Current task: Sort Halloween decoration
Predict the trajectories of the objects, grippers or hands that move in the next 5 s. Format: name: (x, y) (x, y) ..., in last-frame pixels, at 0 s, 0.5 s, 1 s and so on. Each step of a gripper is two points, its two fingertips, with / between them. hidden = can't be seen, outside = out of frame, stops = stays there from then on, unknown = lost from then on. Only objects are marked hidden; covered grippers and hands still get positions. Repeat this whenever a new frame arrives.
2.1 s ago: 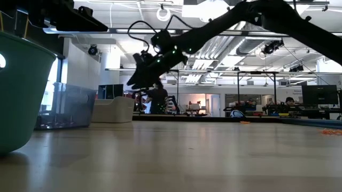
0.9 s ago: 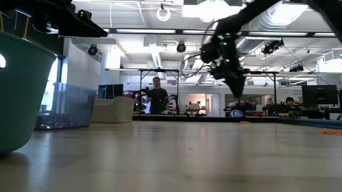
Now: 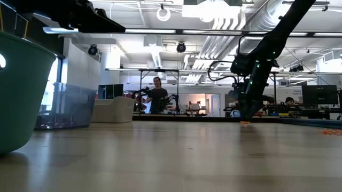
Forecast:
orange toy spider: (245, 122) (245, 122) (245, 122) (230, 104) (187, 70) (147, 69) (118, 83) (116, 91) (115, 94) hidden hidden
robot's left gripper: (125, 30)/(121, 29) (125, 30)/(121, 30) (125, 29)/(120, 28) (123, 27)/(118, 27) (123, 27)/(118, 27) (117, 23)/(110, 22) (112, 27)/(103, 26) (112, 28)/(103, 26) (111, 29)/(101, 27) stops
robot's right gripper: (242, 120)/(247, 120) (242, 126)/(247, 126) (245, 126)/(245, 126) (229, 103)/(229, 103) (186, 63)/(186, 63) (145, 68)/(145, 68) (113, 78)/(113, 78) (115, 94)/(115, 94) (115, 98)/(115, 98) (111, 95)/(115, 97) (115, 86)/(119, 89)

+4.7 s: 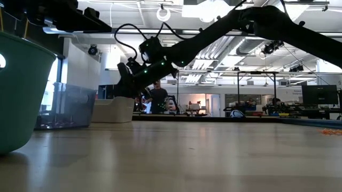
orange toy spider: (329, 132) (329, 132) (329, 132) (329, 132) (329, 132) (329, 132) (329, 132) (322, 130) (307, 126) (291, 123) (286, 130)
robot's left gripper: (111, 29)/(101, 27) (109, 32)/(99, 30) (109, 32)/(100, 31) (113, 31)/(106, 30) (124, 25)/(120, 24) (132, 23)/(129, 23) (134, 24)/(131, 24) (134, 23)/(130, 23) (133, 22)/(130, 22) (133, 21)/(129, 20) (133, 20)/(128, 19)
robot's right gripper: (110, 94)/(115, 97) (127, 77)/(131, 80) (193, 81)/(196, 83) (232, 66)/(233, 66) (277, 96)/(281, 98) (309, 114)/(314, 115) (325, 132)/(331, 132) (328, 139)/(334, 138) (324, 131)/(324, 131) (291, 107)/(291, 107) (280, 101)/(280, 101)

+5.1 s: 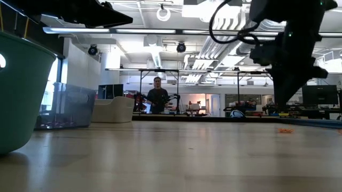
orange toy spider: (286, 131) (286, 131) (288, 131) (290, 131) (263, 115) (202, 86) (150, 79) (120, 89) (117, 95) hidden hidden
robot's left gripper: (133, 20)/(128, 19) (133, 20)/(128, 19) (132, 22)/(127, 21) (132, 22)/(127, 21) (128, 20)/(122, 19) (119, 18)/(112, 16) (114, 19)/(105, 17) (113, 22)/(104, 21) (113, 22)/(104, 21) (110, 24)/(101, 22) (104, 32)/(94, 30)
robot's right gripper: (280, 107)/(280, 107) (280, 125)/(287, 127) (284, 139)/(295, 139) (291, 138)/(295, 138) (263, 123)/(263, 123) (197, 77)/(197, 77) (144, 84)/(144, 84) (115, 88)/(115, 88) (114, 93)/(115, 94) (114, 93)/(118, 96) (144, 98)/(147, 100)

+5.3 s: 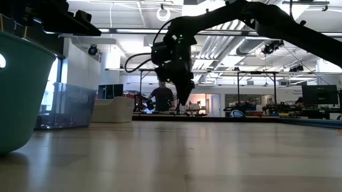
orange toy spider: (340, 132) (340, 132) (340, 132) (340, 132) (340, 132) hidden hidden (236, 83) (196, 60) (151, 70) hidden
robot's left gripper: (100, 33)/(90, 31) (101, 35)/(92, 33) (102, 35)/(93, 34) (113, 25)/(107, 25) (124, 21)/(119, 21) (127, 19)/(122, 19) (127, 19)/(122, 20) (126, 20)/(121, 20) (125, 19)/(119, 19) (120, 18)/(113, 17) (115, 20)/(107, 20)
robot's right gripper: (182, 102)/(184, 105) (185, 81)/(185, 86) (230, 79)/(232, 84) (268, 95)/(272, 100) (341, 125)/outside outside outside (259, 101)/(259, 101) (192, 50)/(192, 50) (148, 70)/(148, 70) (113, 78)/(113, 78)

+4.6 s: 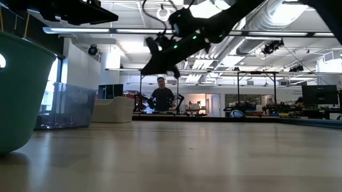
robot's left gripper: (118, 17)/(111, 17) (114, 21)/(107, 20) (113, 21)/(105, 20) (112, 23)/(104, 22) (110, 26)/(101, 26) (113, 26)/(106, 26) (125, 17)/(120, 17) (150, 7)/(147, 7) (170, 0)/outside outside outside
robot's right gripper: (141, 74)/(141, 74) (110, 79)/(110, 79) (111, 85)/(112, 86) (114, 83)/(119, 86) (156, 93)/(158, 94) (186, 88)/(187, 87) (224, 102)/(228, 104) (334, 102)/outside outside outside outside

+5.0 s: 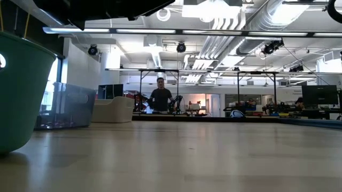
black toy spider: hidden hidden hidden hidden hidden hidden hidden (151, 35) (55, 20) (23, 26) hidden
robot's right gripper: outside outside outside outside outside outside (270, 91)/(270, 91) (159, 34)/(159, 34) (60, 17)/(60, 17) (21, 19)/(23, 21) outside/(25, 23)

